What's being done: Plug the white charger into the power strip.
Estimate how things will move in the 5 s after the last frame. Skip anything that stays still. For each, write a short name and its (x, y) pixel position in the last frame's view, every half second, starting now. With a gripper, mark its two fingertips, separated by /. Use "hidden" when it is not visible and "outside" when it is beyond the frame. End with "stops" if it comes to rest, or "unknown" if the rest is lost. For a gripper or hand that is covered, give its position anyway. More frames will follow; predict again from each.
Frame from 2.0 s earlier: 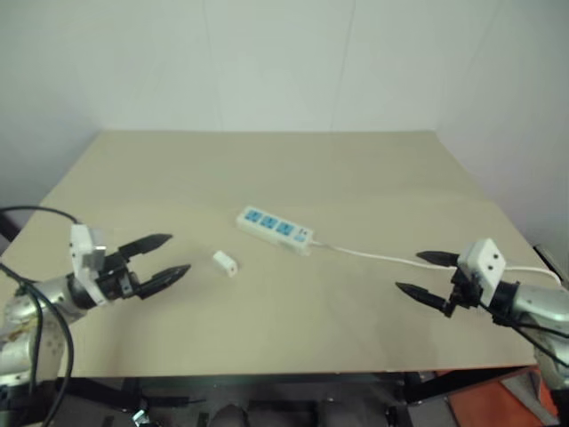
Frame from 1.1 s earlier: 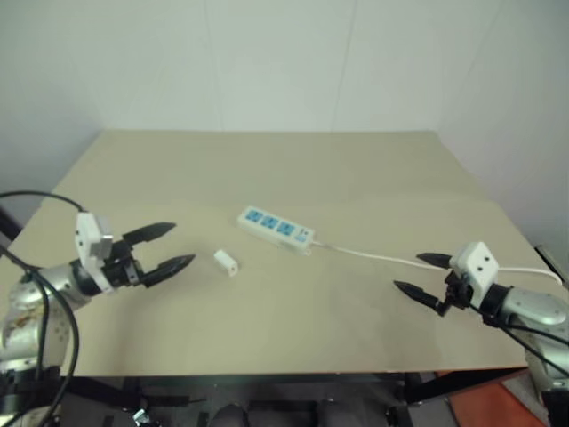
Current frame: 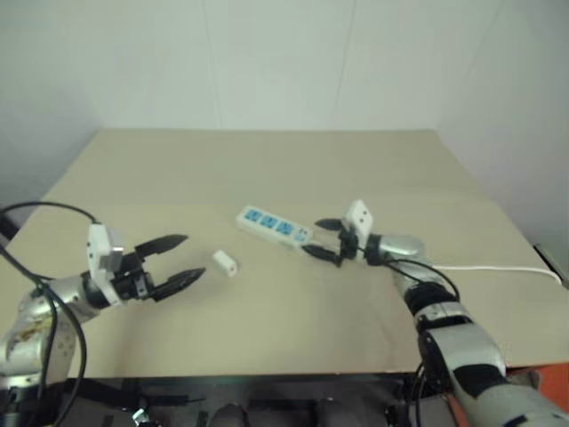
white power strip with blue sockets: (275, 230) (270, 230) (269, 230) (270, 229) (344, 255) (326, 291) (312, 299) (307, 298) stops
left gripper: (188, 237)/(206, 269) (191, 241)/(209, 272) (192, 239)/(210, 271) (195, 235)/(213, 268) (204, 216)/(223, 249) (245, 202)/(228, 239) (246, 240)/(210, 267) (239, 259)/(200, 280) (239, 263)/(200, 284) (239, 265)/(204, 285) (239, 265)/(208, 282)
right gripper: (315, 222)/(300, 246) (307, 229)/(288, 251) (301, 231)/(283, 251) (302, 234)/(285, 253) (380, 259)/(365, 282) (364, 280)/(356, 314) (352, 285)/(346, 320) (346, 284)/(341, 320) stops

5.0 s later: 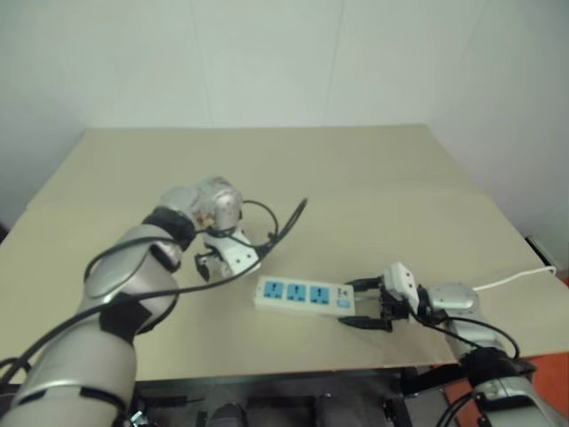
white power strip with blue sockets: (305, 298) (305, 298) (303, 297) (296, 293) (292, 292) (286, 292) stops
white charger: (219, 263) (228, 264) (237, 253) (262, 226) (288, 259) (298, 280) (303, 283) (302, 282) (303, 282) stops
left gripper: (239, 265)/(208, 282) (234, 269)/(223, 277) (246, 255)/(237, 265) (280, 215)/(276, 229) (297, 234)/(298, 245) (309, 259)/(309, 270) (314, 264)/(314, 277) (313, 263)/(313, 276) (315, 264)/(315, 277) (313, 268)/(314, 282) (312, 272)/(313, 287)
right gripper: (342, 284)/(338, 319) (342, 284)/(337, 319) (340, 282)/(335, 318) (333, 276)/(328, 312) (328, 276)/(325, 310) (323, 275)/(319, 310) stops

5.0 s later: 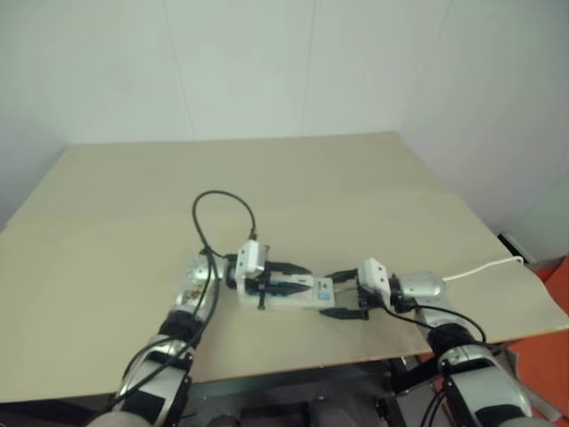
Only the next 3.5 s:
white power strip with blue sockets: (286, 292) (287, 294) (285, 295) (290, 294) (295, 292) (304, 292) stops
white charger: (301, 286) (303, 289) (301, 290) (307, 288) (312, 286) (321, 285) stops
left gripper: (312, 272)/(313, 287) (314, 276)/(315, 290) (300, 278)/(302, 302) (258, 273)/(261, 302) (216, 268)/(220, 303) (186, 270)/(191, 310) (192, 265)/(200, 302) (193, 262)/(200, 299)
right gripper: (323, 277)/(319, 311) (324, 280)/(319, 314) (322, 280)/(317, 315) (336, 273)/(334, 309) (349, 266)/(350, 303) (404, 256)/(405, 299) (417, 270)/(417, 314) (420, 272)/(419, 317)

